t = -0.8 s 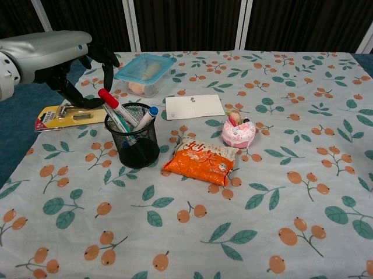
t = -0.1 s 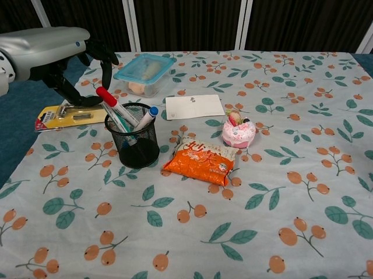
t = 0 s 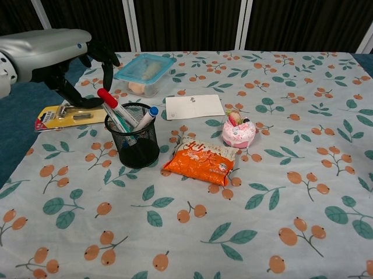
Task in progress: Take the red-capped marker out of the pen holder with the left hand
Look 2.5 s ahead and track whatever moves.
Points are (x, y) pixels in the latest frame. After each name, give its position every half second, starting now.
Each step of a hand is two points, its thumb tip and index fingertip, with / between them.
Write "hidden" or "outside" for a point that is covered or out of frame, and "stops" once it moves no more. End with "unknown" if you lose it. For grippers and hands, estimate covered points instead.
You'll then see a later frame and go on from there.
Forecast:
red-capped marker: (123, 112) (124, 113) (119, 68) (76, 96) (51, 121) (85, 133)
left robot hand: (101, 101)/(107, 88) (103, 102)/(109, 89) (97, 51)/(105, 34) (55, 68)/(63, 52) (20, 81)/(29, 60) (13, 75)/(26, 36)

